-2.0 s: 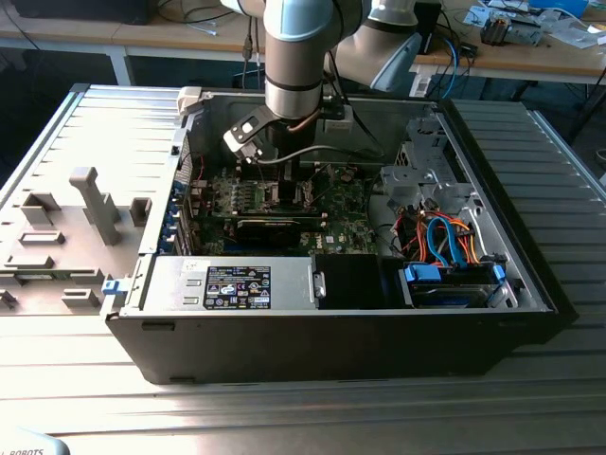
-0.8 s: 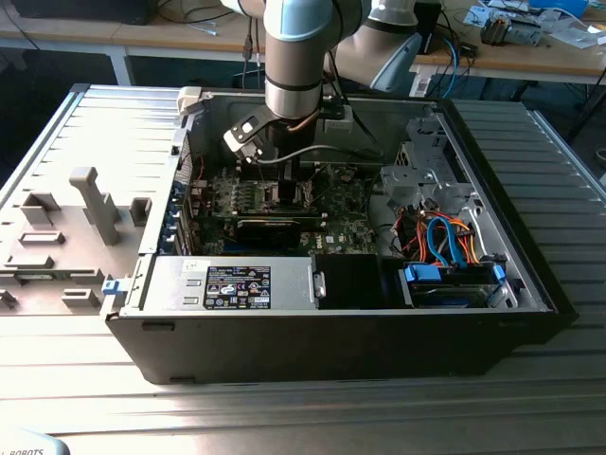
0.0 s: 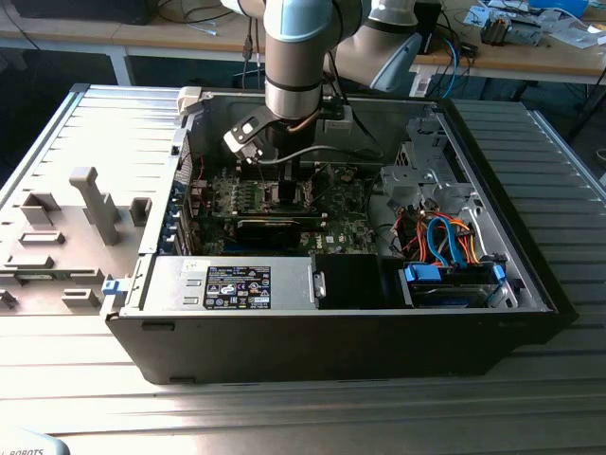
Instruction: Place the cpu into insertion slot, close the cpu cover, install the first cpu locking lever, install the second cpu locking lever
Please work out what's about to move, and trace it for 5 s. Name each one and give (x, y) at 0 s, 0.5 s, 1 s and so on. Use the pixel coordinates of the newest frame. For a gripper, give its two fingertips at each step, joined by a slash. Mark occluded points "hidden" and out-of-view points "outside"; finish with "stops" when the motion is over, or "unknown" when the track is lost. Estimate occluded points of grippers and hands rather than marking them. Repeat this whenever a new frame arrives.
gripper: (286, 205)/(287, 187) (286, 205)/(287, 187) (287, 205)/(288, 187) (287, 205)/(288, 184) (287, 202)/(288, 181) (287, 199)/(288, 178) (287, 196)/(288, 176) (287, 195)/(288, 175) (287, 191)/(288, 181) (288, 186)/(288, 185) (288, 185)/(288, 185)

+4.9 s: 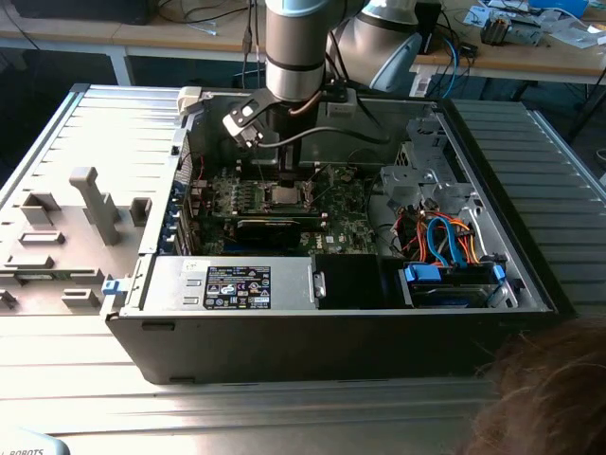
gripper: (288, 186)/(288, 185) (288, 183)/(288, 183) (288, 182)/(288, 182) (288, 182)/(288, 182) (288, 180)/(288, 180) (288, 175)/(288, 175) (289, 169)/(289, 169) stops

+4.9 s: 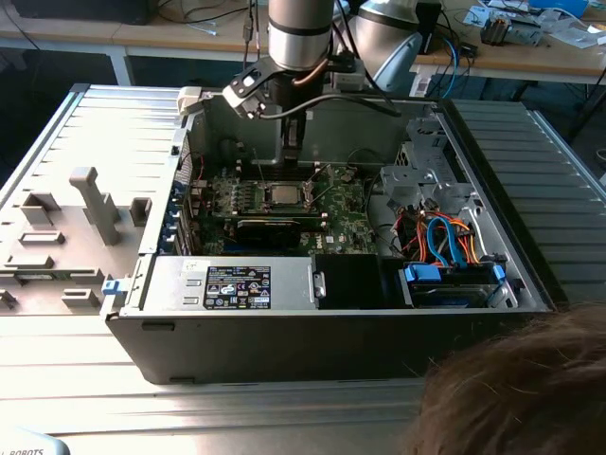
gripper: (291, 166)/(291, 166) (291, 166)/(291, 165) (291, 163)/(291, 163) (292, 159)/(292, 159) (292, 155)/(292, 155) (292, 151)/(292, 151) (292, 148)/(292, 148) (293, 144)/(293, 144) (293, 141)/(293, 141) (293, 136)/(293, 136) (293, 132)/(293, 132)

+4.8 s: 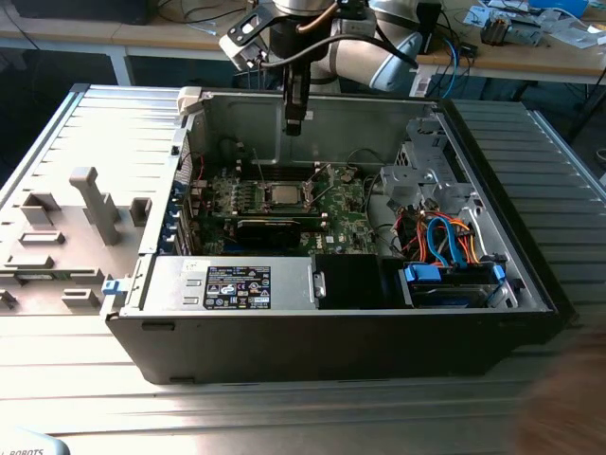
gripper: (293, 134)/(293, 134) (294, 132)/(294, 132) (297, 135)/(297, 135) (298, 136)/(298, 136) (299, 137)/(299, 137) (308, 140)/(308, 140) (317, 142)/(317, 142) (322, 146)/(322, 145) (323, 147)/(323, 147) (325, 149)/(324, 148) (327, 150)/(327, 150)

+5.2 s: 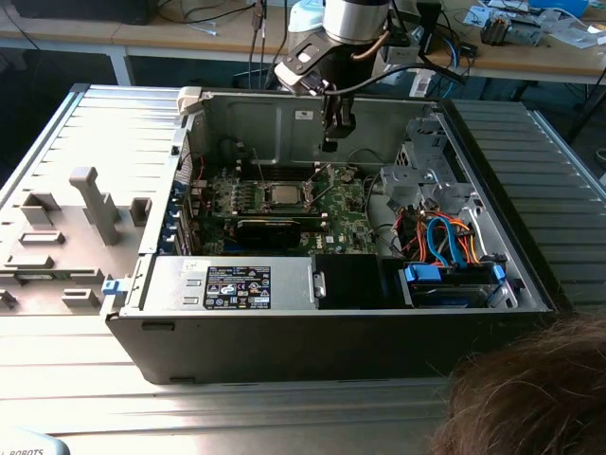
gripper: (328, 151)/(328, 150) (330, 152)/(330, 152) (332, 153)/(332, 153) (333, 155)/(333, 154) (334, 156)/(334, 156) (335, 157)/(335, 157) (335, 158)/(335, 158) (336, 159)/(336, 159) stops

